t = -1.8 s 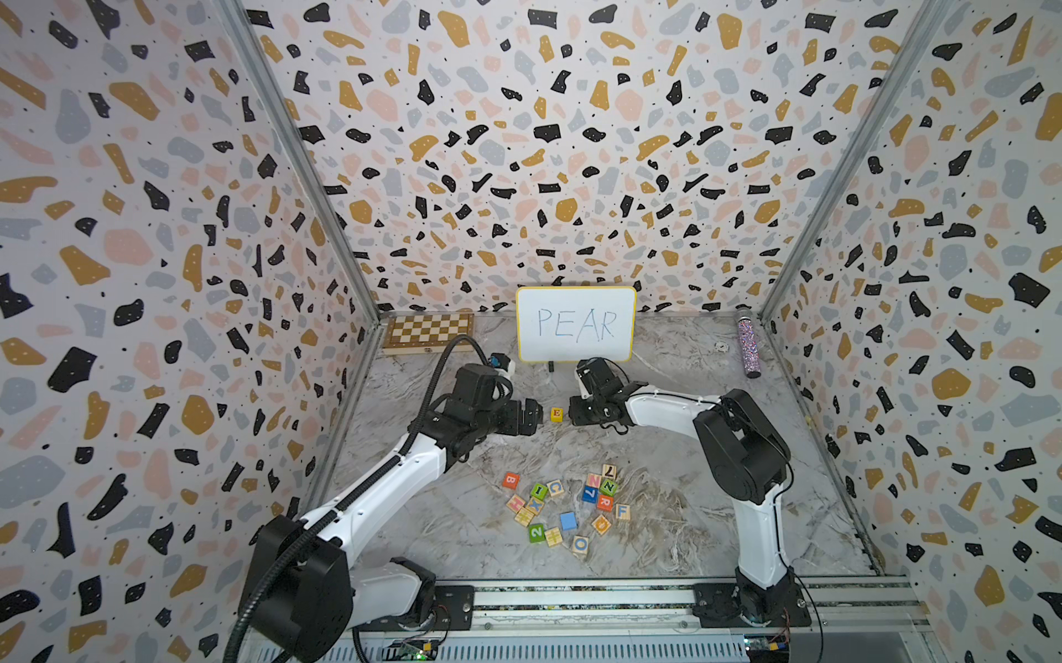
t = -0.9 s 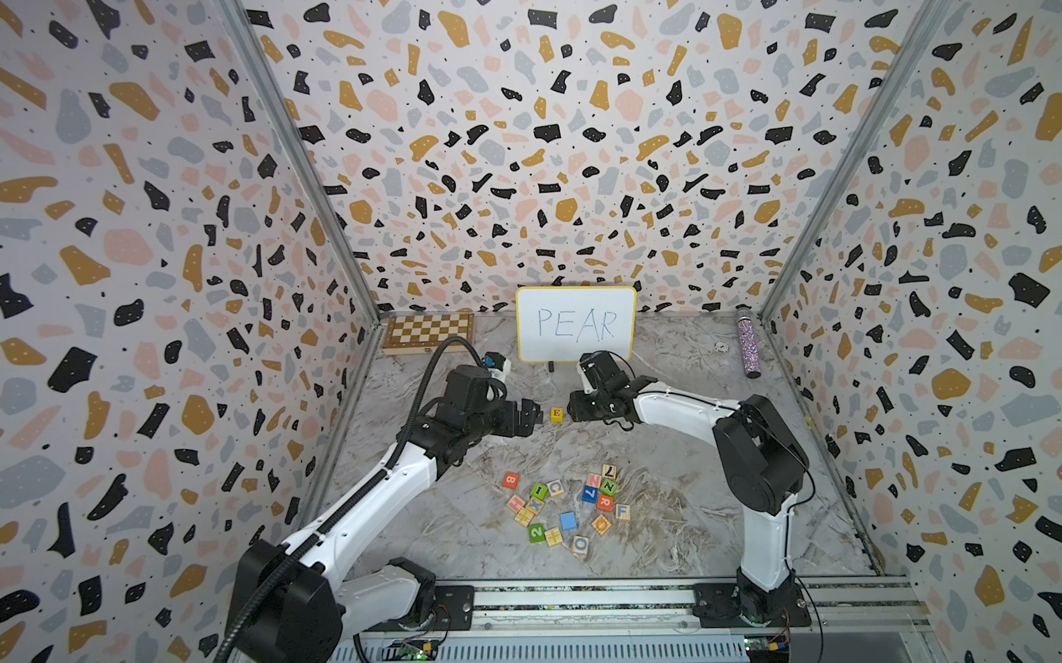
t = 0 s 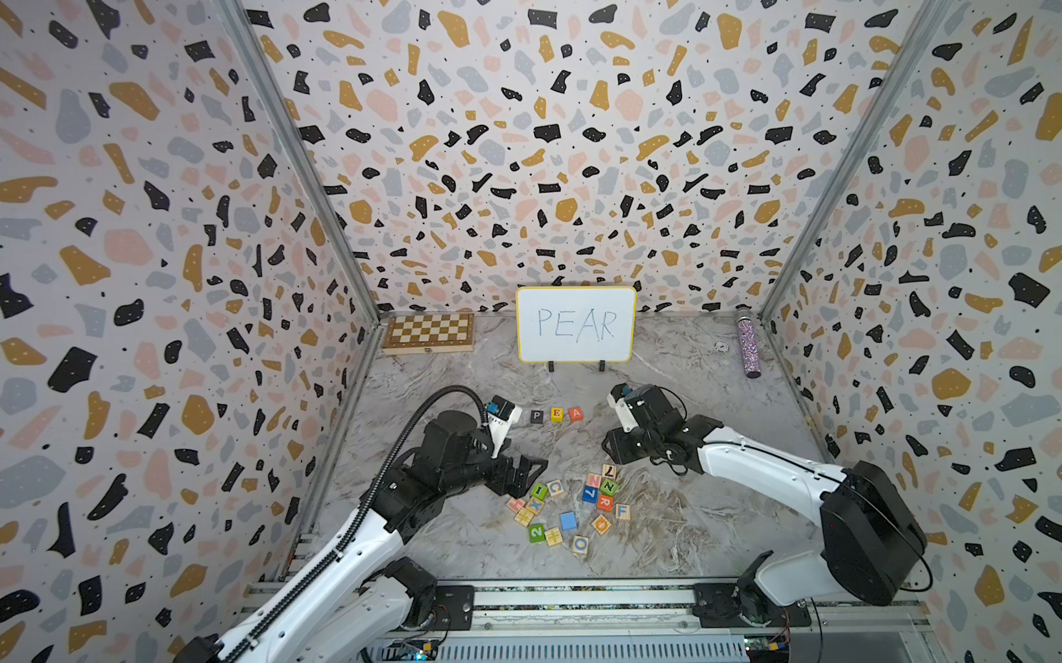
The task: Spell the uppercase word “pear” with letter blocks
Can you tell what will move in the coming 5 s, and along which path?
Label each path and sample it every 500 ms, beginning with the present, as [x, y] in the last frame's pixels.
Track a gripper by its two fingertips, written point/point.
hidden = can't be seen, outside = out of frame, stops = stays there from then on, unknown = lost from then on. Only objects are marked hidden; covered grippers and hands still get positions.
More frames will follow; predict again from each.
robot's left gripper: [511, 442]/[545, 463] [518, 483]/[548, 507] [516, 488]/[547, 512] [516, 487]/[547, 511] [515, 487]/[547, 511] [515, 486]/[546, 510] [514, 486]/[546, 510] [514, 486]/[546, 510] [517, 490]/[547, 514] [517, 488]/[548, 514] [524, 464]/[553, 497]
robot's right gripper: [602, 447]/[618, 441] [602, 500]/[618, 494] [600, 507]/[617, 501] [595, 507]/[612, 501] [578, 503]/[595, 494] [577, 502]/[592, 492] [580, 504]/[594, 491] [582, 505]/[596, 493] [589, 505]/[599, 497] [591, 508]/[600, 499] [589, 488]/[599, 481]

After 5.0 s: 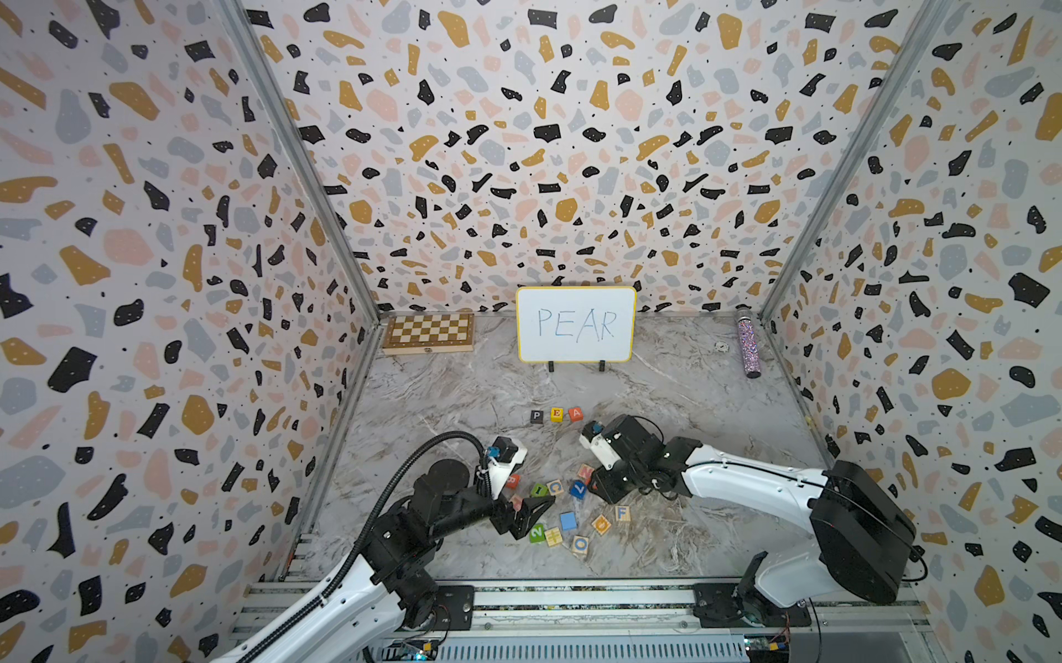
robot's left gripper: [524, 464]/[553, 497] [542, 386]/[573, 410] [537, 398]/[571, 415] [536, 406]/[569, 421] [537, 408]/[570, 424] [536, 408]/[569, 423] stops
robot's right gripper: [589, 488]/[599, 481] [612, 418]/[623, 416] [602, 408]/[613, 405] [599, 408]/[608, 402] [596, 416]/[602, 407] [594, 421]/[605, 403] [591, 376]/[614, 367] [592, 398]/[617, 399] [584, 410]/[606, 410] [582, 404]/[599, 402] [586, 392]/[605, 389]

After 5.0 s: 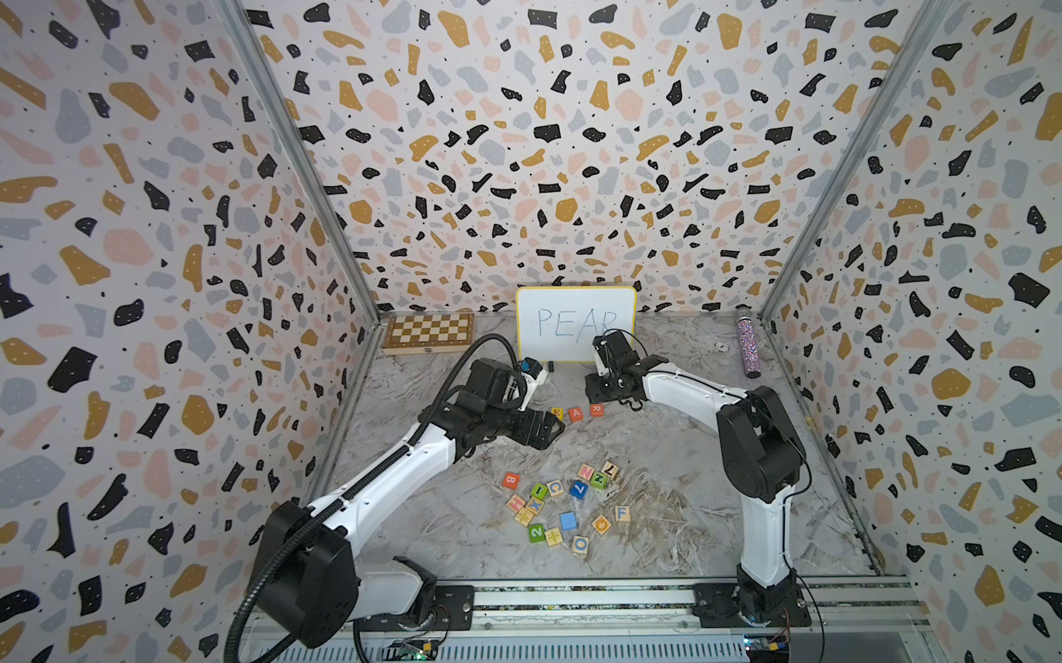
robot's right gripper: [586, 392]/[605, 389] [588, 408]/[607, 405] [590, 410]/[600, 407] [603, 403]/[609, 395] [606, 415]/[607, 404] [597, 410]/[596, 399] [594, 417]/[593, 407] [594, 419]/[593, 408] [592, 418]/[590, 403] [589, 421]/[586, 398] [596, 394]/[601, 369]

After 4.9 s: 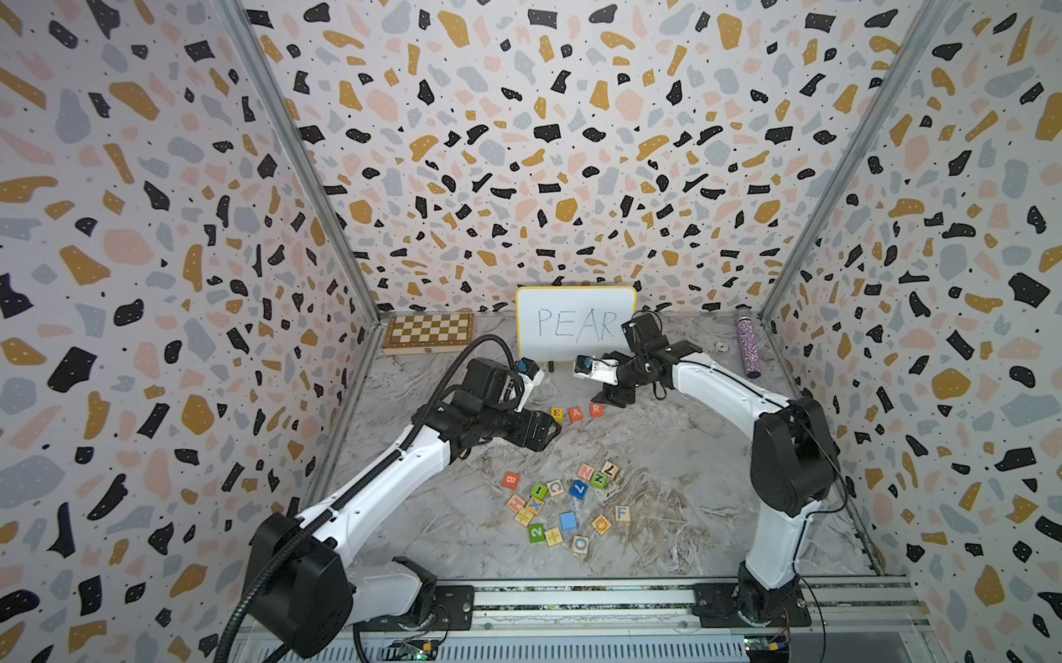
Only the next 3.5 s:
robot's left gripper: [524, 413]/[559, 430] [521, 403]/[557, 418] [510, 390]/[550, 401] [514, 390]/[556, 399] [496, 404]/[538, 417] [416, 431]/[464, 429] [398, 434]/[442, 426] [417, 411]/[459, 408]
robot's right gripper: [593, 400]/[595, 374] [604, 379]/[623, 362] [622, 392]/[646, 378] [643, 429]/[672, 417] [706, 425]/[741, 428] [709, 426]/[744, 431] [712, 408]/[749, 414] [695, 412]/[737, 412]

